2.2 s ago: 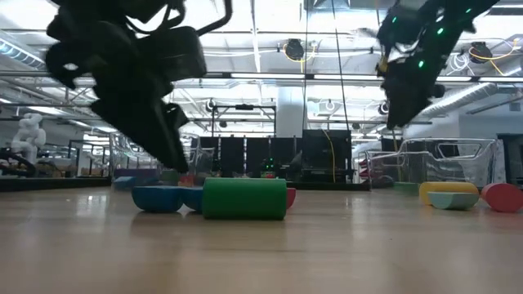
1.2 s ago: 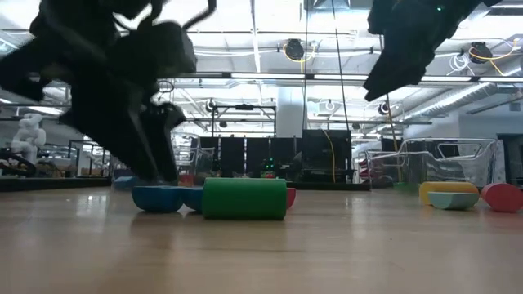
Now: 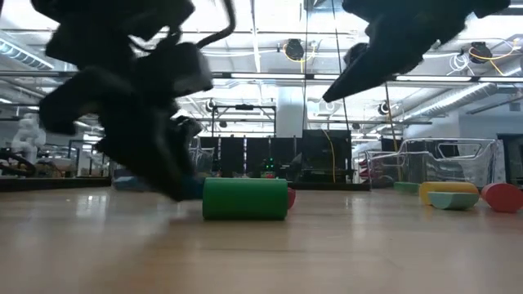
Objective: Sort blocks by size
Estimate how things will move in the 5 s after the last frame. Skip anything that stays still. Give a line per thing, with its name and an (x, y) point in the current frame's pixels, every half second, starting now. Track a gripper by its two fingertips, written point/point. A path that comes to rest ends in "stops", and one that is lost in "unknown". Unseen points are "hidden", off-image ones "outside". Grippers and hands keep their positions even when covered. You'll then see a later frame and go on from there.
blue half-round block: (186, 188) (267, 117) (299, 79) (317, 78) (349, 82) (381, 86) (406, 112) (428, 147) hidden hidden hidden
robot's left gripper: (194, 196)/(178, 200) (278, 128)/(276, 116) (305, 90)/(304, 72) (305, 90)/(304, 71) (303, 101)/(305, 73) (268, 150)/(270, 137) (267, 145)/(275, 139) (265, 146)/(270, 141) (260, 149)/(257, 146) (238, 166)/(214, 168) (248, 207)/(220, 223)
robot's right gripper: (335, 92)/(325, 100) (326, 105)/(310, 93) (309, 95)/(296, 81) (302, 84)/(294, 76) (308, 80)/(305, 78) (372, 82)/(373, 82) (419, 117)/(422, 116) (426, 140)/(433, 138) (418, 140)/(428, 136) (388, 123)/(395, 125) (389, 119)/(396, 123)

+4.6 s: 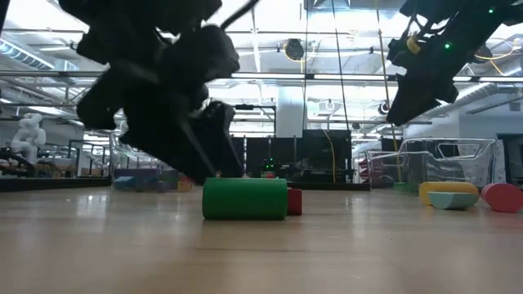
blue half-round block: hidden hidden (278, 171) (300, 144) (326, 113) (342, 106) (348, 105) (355, 102) (363, 101) (370, 100) hidden
robot's left gripper: (238, 177)/(211, 184) (247, 209)/(221, 223) (253, 202)/(248, 205) (296, 157)/(296, 154) (327, 118)/(327, 109) (341, 115)/(342, 106) (351, 116)/(351, 106) (350, 117)/(350, 106) (346, 123)/(346, 110) (313, 152)/(319, 144) (314, 151)/(319, 143)
robot's right gripper: (388, 121)/(395, 124) (390, 119)/(396, 122) (384, 126)/(387, 130) (360, 126)/(354, 124) (351, 119)/(342, 106) (353, 120)/(338, 98) (353, 120)/(338, 101) (346, 117)/(339, 109) (341, 110)/(338, 105) (377, 114)/(378, 112) (402, 149)/(406, 149)

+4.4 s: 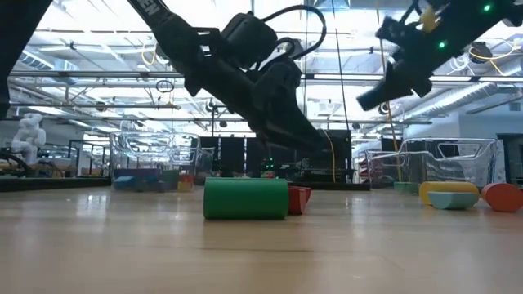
red half-round block: (296, 196) (296, 196) (296, 196) (296, 196) (296, 196) (296, 196) (296, 196) (298, 196) (301, 195) (304, 194) (336, 145)
robot's left gripper: (314, 151)/(319, 142) (314, 151)/(319, 143) (314, 150)/(320, 142) (313, 154)/(318, 147) (269, 172)/(277, 168) (283, 156)/(302, 151) (277, 169)/(302, 171) (272, 192)/(297, 198) (281, 191)/(291, 196) (290, 192)/(299, 194) (327, 151)/(335, 145)
robot's right gripper: (366, 105)/(366, 103) (399, 141)/(402, 140) (416, 175)/(421, 174) (404, 170)/(417, 169) (397, 115)/(407, 121) (403, 110)/(412, 117) (402, 109)/(411, 117) (402, 109)/(411, 117) (401, 110)/(409, 118) (390, 114)/(391, 120) (400, 99)/(382, 100)

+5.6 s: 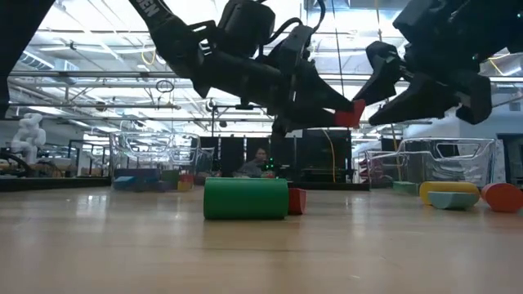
red half-round block: (350, 114) (349, 109) (350, 101) (375, 109) (395, 114) hidden hidden hidden hidden hidden hidden
robot's left gripper: (343, 122)/(349, 110) (346, 117)/(351, 103) (345, 121)/(353, 95) (324, 158)/(338, 138) (325, 158)/(339, 140) (321, 163)/(334, 146) (314, 172)/(327, 157) (312, 172)/(325, 159) (218, 154)/(219, 145) outside outside
robot's right gripper: (367, 121)/(350, 108) (352, 118)/(342, 109) (346, 105)/(344, 102) (379, 97)/(381, 97) (397, 130)/(400, 130) (407, 168)/(411, 167) (405, 179)/(414, 177) (395, 139)/(405, 138) (398, 101)/(405, 106) (375, 107)/(381, 115) (358, 85)/(362, 93)

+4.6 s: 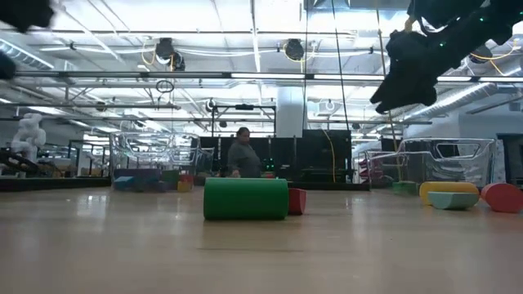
small dark green block: hidden hidden hidden hidden hidden (237, 73) (265, 77) (311, 85) (347, 92) (344, 100) (355, 109)
robot's left gripper: outside outside outside outside outside (168, 93)/(160, 86) (293, 103)/(292, 91) (337, 118)/(337, 105) (351, 101)/(351, 87) (350, 106)/(350, 87) (316, 115)/(319, 99)
robot's right gripper: (370, 103)/(376, 110) (357, 83)/(361, 91) (357, 83)/(361, 91) (357, 83)/(362, 91) (362, 90)/(366, 98) (368, 103)/(362, 110) (374, 76)/(352, 71) (362, 92)/(339, 79) (341, 111)/(320, 94) (331, 112)/(323, 105) (337, 113)/(333, 108)

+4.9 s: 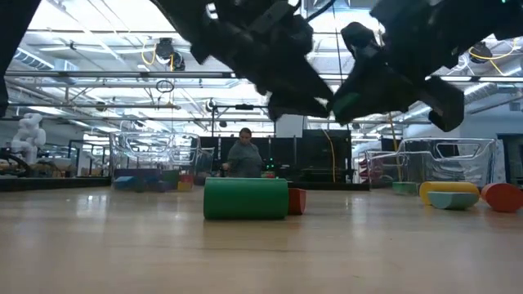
red half-round block: (291, 202) (291, 202) (291, 202) (291, 202) (295, 202) (305, 201) (315, 201) (316, 200) (318, 202) (317, 202) (331, 187)
large green cylinder: (246, 198) (246, 198) (246, 198) (246, 198) (244, 199) (238, 201) (233, 203) stops
small dark green block: (346, 106) (390, 121) (416, 146) (412, 174) (408, 180) hidden hidden hidden hidden hidden hidden
robot's left gripper: (331, 113)/(334, 95) (298, 84)/(303, 71) (299, 102)/(303, 90) (268, 141)/(269, 136) (266, 162)/(263, 160) (283, 210)/(279, 220) (302, 198)/(300, 207) (309, 194)/(303, 207) (316, 192)/(316, 198) (311, 203)/(310, 211) (311, 204)/(310, 210)
robot's right gripper: (333, 116)/(328, 110) (371, 110)/(373, 107) (413, 147)/(417, 145) (409, 168)/(415, 166) (398, 143)/(408, 140) (408, 113)/(415, 117) (408, 111)/(414, 116) (408, 109)/(414, 115) (409, 112)/(416, 118) (410, 113)/(416, 118) (406, 105)/(410, 112)

